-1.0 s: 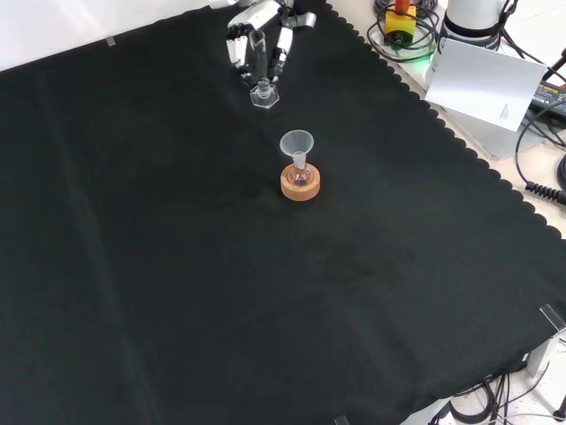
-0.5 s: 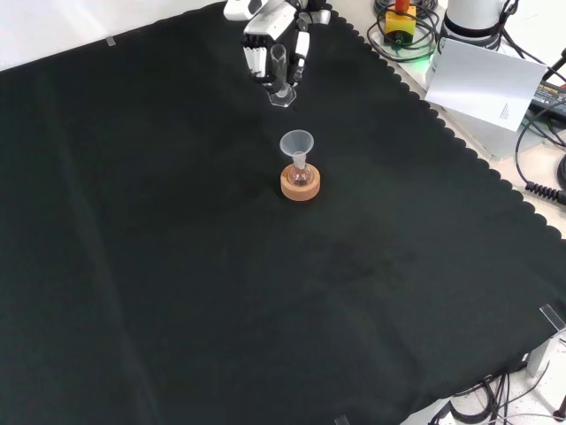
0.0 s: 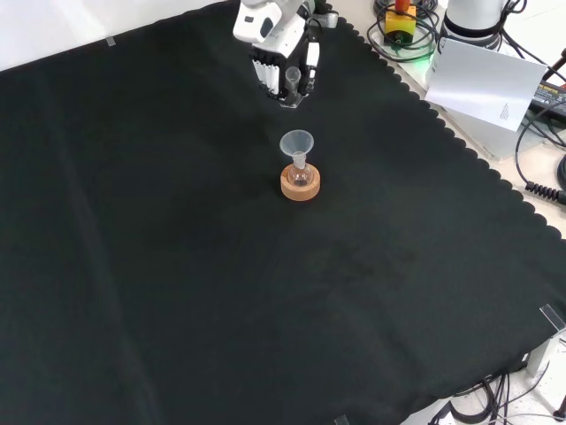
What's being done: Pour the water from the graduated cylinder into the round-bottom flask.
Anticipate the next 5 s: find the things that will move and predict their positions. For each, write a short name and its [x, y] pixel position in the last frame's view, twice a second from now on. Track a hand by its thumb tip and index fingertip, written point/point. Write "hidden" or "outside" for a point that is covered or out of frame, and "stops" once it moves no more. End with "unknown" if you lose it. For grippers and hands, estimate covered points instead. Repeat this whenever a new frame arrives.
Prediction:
white five-fingered robot hand: [307, 90]/[281, 96] [307, 94]/[283, 104] [307, 98]/[283, 111] [304, 98]/[280, 112] [303, 97]/[279, 111] [305, 97]/[283, 112] [307, 98]/[286, 112] [308, 97]/[286, 111] [308, 97]/[287, 110] stops

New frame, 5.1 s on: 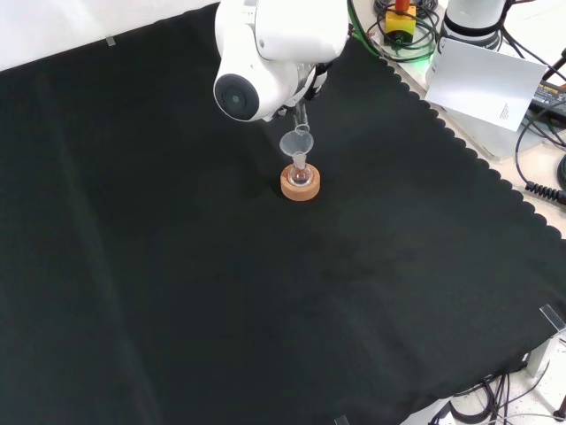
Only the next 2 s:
clear graduated cylinder: [298, 91] [297, 91] [296, 91] [294, 87] [286, 85]
white five-fingered robot hand: [310, 95]/[290, 107] [310, 95]/[289, 107] [309, 95]/[288, 106] [307, 90]/[286, 102] [301, 87]/[276, 97]

